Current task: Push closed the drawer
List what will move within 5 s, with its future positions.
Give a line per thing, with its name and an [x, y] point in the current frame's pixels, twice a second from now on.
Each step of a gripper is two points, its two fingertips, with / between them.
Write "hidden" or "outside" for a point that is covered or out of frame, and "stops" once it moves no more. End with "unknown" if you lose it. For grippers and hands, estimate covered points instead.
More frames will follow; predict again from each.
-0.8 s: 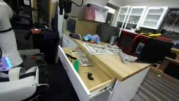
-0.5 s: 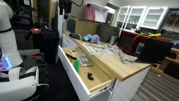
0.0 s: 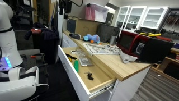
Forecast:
white drawer with wooden interior: [82, 70] [82, 70] [82, 70] [82, 70] [82, 70] [82, 70] [82, 70] [83, 70] [86, 69] [88, 69] [91, 68]
gripper: [66, 19]/[61, 15] [66, 19]/[61, 15] [65, 26]/[60, 22] [65, 40]/[62, 36] [63, 58]/[62, 51] [59, 73]/[60, 66] [63, 77]/[63, 75] [72, 76]/[72, 76] [77, 74]/[77, 74] [82, 74]/[82, 74] [87, 73]/[87, 73]

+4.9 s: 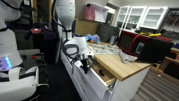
white drawer with wooden interior: [91, 68] [92, 68] [95, 67] [96, 66] stops
gripper: [86, 73]/[86, 73] [90, 72]/[90, 72] [95, 70]/[95, 70] [97, 68]/[97, 68] [87, 64]/[87, 64] [75, 60]/[74, 57] [70, 48]/[69, 42] [66, 28]/[65, 24] [66, 17]/[64, 16] [68, 18]/[66, 16] [70, 19]/[68, 17]

